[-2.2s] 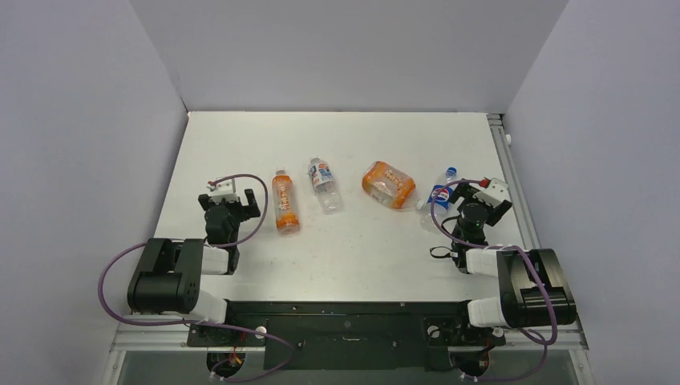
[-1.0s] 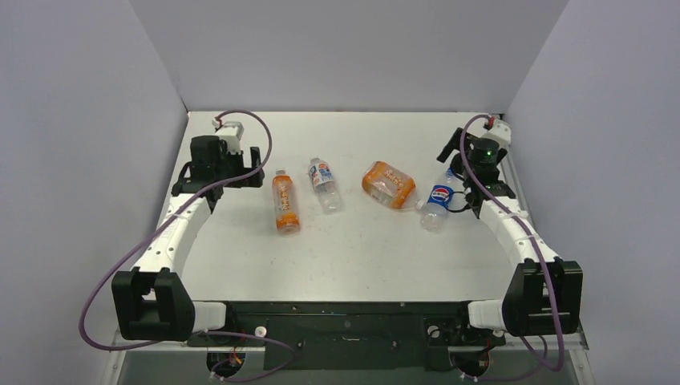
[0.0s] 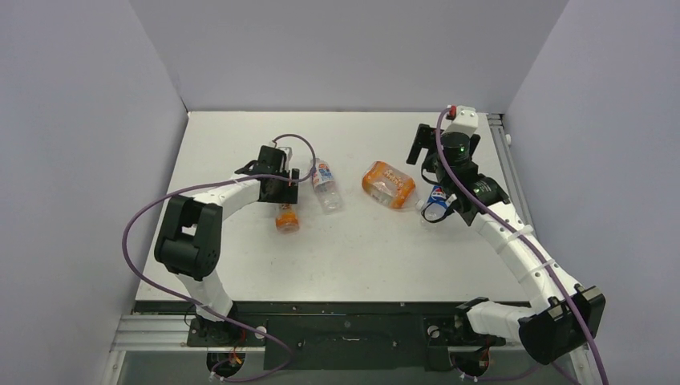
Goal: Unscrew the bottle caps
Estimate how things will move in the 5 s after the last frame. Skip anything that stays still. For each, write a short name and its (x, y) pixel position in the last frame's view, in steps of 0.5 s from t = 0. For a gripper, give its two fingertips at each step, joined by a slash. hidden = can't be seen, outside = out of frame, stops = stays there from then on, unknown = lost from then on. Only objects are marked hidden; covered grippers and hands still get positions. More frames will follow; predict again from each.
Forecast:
robot's left gripper: (276, 200)/(294, 200) (287, 189)/(294, 192) (285, 173)/(291, 178) (286, 177)/(292, 186) (288, 176)/(294, 185) (282, 165)/(304, 196) (293, 172)/(304, 187) (298, 170)/(306, 183) (310, 181)/(311, 197) (296, 154)/(304, 169) (288, 149)/(300, 164)
robot's right gripper: (416, 146)/(445, 154) (406, 135)/(437, 140) (357, 122)/(387, 122) (317, 132)/(344, 131) (292, 142)/(313, 141) (294, 143)/(301, 143) (285, 152)/(293, 151) (285, 145)/(292, 143) (288, 156)/(291, 150) (294, 137)/(324, 122) (272, 140)/(295, 133)

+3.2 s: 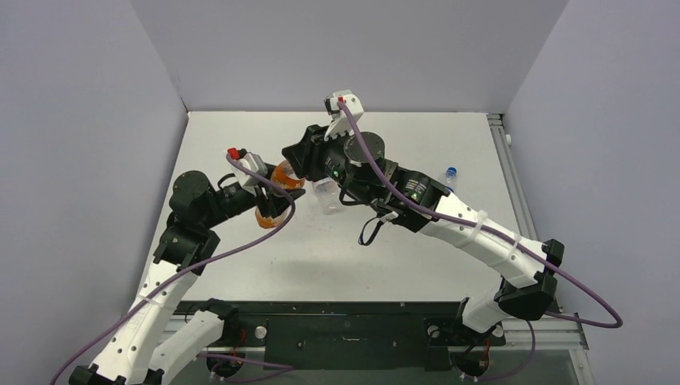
slim orange drink bottle with white cap: (277, 195) (279, 196) (281, 197) (283, 198) (284, 199) (286, 200) (288, 201) (290, 202) (292, 203) stops
robot's left gripper: (295, 173)/(303, 186) (304, 170)/(310, 184) (310, 182)/(311, 198) (291, 151)/(302, 166) (288, 150)/(300, 165) (290, 155)/(302, 169) (314, 185)/(317, 202) (313, 177)/(318, 195) (298, 157)/(309, 172) (297, 157)/(308, 172) (316, 184)/(318, 201)
robot's right gripper: (285, 152)/(293, 150) (285, 144)/(292, 141) (288, 162)/(295, 149) (287, 123)/(321, 112) (276, 138)/(290, 134) (278, 139)/(287, 136) (290, 170)/(294, 163) (294, 162)/(318, 139) (281, 141)/(303, 134) (283, 143)/(291, 140) (289, 170)/(293, 163)

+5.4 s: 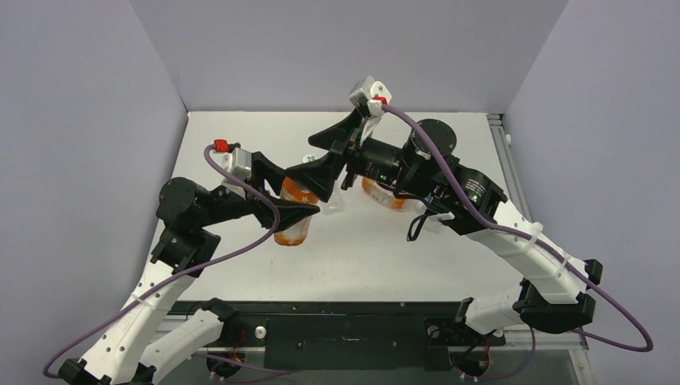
slim orange drink bottle with white cap: (296, 205) (296, 203) (295, 201) (294, 199) (293, 197) (292, 195) (292, 193) (291, 191) (290, 189) stops
robot's left gripper: (316, 185)/(319, 203) (303, 165)/(312, 181) (301, 165)/(310, 180) (313, 177)/(318, 193) (317, 201)/(314, 220) (308, 165)/(316, 182) (299, 158)/(309, 173) (300, 160)/(310, 175) (318, 197)/(317, 217) (315, 179)/(320, 196) (300, 158)/(311, 172)
robot's right gripper: (286, 171)/(305, 145) (278, 142)/(296, 133) (281, 142)/(289, 138) (282, 153)/(287, 147) (283, 186)/(282, 176) (284, 139)/(314, 116) (281, 140)/(295, 134) (280, 141)/(289, 136) (288, 187)/(290, 177) (297, 142)/(324, 121) (275, 132)/(306, 123)

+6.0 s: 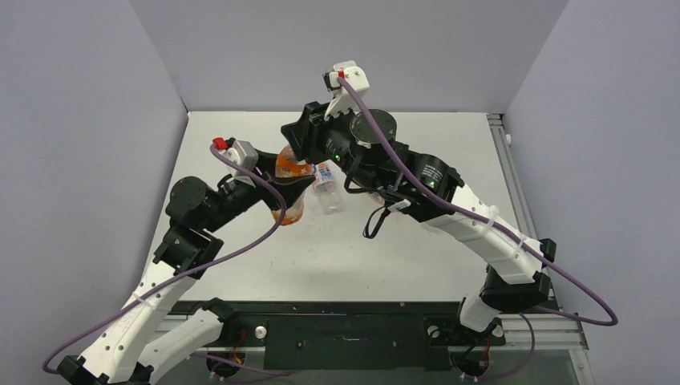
slim orange drink bottle with white cap: (291, 185) (292, 205) (293, 221) (290, 208) (286, 192) (287, 187) (290, 194) (293, 203) (294, 213) (294, 218) (292, 224)
robot's left gripper: (302, 159)/(313, 172) (315, 178)/(319, 194) (316, 205)/(312, 226) (311, 191)/(312, 213) (307, 167)/(311, 185) (301, 159)/(304, 176) (283, 140)/(288, 179) (290, 129)/(286, 170) (292, 151)/(290, 162) (290, 157)/(288, 167) (289, 169)/(287, 180)
robot's right gripper: (283, 130)/(292, 128) (285, 155)/(290, 148) (290, 193)/(288, 178) (326, 176)/(336, 138) (300, 244)/(308, 209) (260, 216)/(272, 184) (270, 220)/(274, 201) (280, 242)/(281, 222) (285, 244)/(286, 223) (283, 238)/(284, 202) (269, 232)/(253, 197)

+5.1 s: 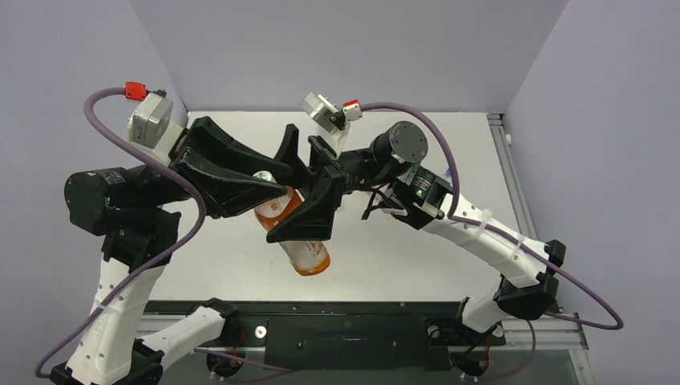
slim orange drink bottle with white cap: (291, 225) (294, 229) (298, 228) (307, 213) (311, 203) (312, 217) (313, 231) (308, 225) (304, 219) (301, 208) (301, 198)
robot's left gripper: (289, 170)/(286, 181) (286, 175)/(283, 187) (288, 170)/(286, 181) (286, 147)/(287, 157) (282, 129)/(286, 136) (271, 109)/(288, 139) (283, 138)/(275, 186) (287, 163)/(281, 184) (286, 166)/(282, 177) (288, 148)/(287, 158) (289, 138)/(289, 148)
robot's right gripper: (266, 236)/(247, 203) (263, 219)/(247, 208) (264, 211)/(252, 200) (260, 193)/(262, 174) (252, 175)/(266, 158) (275, 181)/(285, 165) (276, 219)/(272, 199) (264, 205)/(260, 187) (265, 202)/(259, 185) (265, 184)/(262, 168) (266, 172)/(271, 154)

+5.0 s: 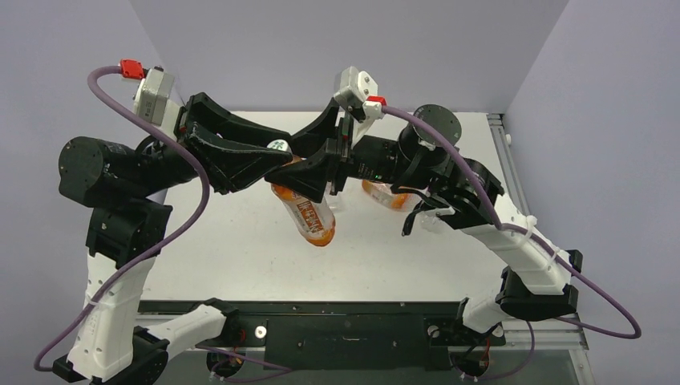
slim orange drink bottle with white cap: (302, 198) (309, 190) (313, 185) (295, 197) (291, 196) (293, 191) (295, 191) (296, 187) (292, 183) (277, 178) hidden
robot's left gripper: (289, 138)/(290, 148) (284, 130)/(286, 139) (282, 130)/(285, 138) (280, 133)/(282, 143) (285, 131)/(286, 141) (289, 127)/(283, 170) (290, 130)/(284, 160) (291, 134)/(289, 145) (292, 118)/(293, 127) (272, 109)/(277, 116) (248, 95)/(276, 121)
robot's right gripper: (266, 172)/(271, 155) (260, 164)/(274, 146) (272, 166)/(299, 132) (285, 206)/(290, 165) (263, 205)/(262, 180) (267, 197)/(264, 184) (264, 203)/(260, 188) (263, 206)/(260, 190) (266, 182)/(269, 167) (253, 168)/(268, 155) (262, 173)/(277, 161)

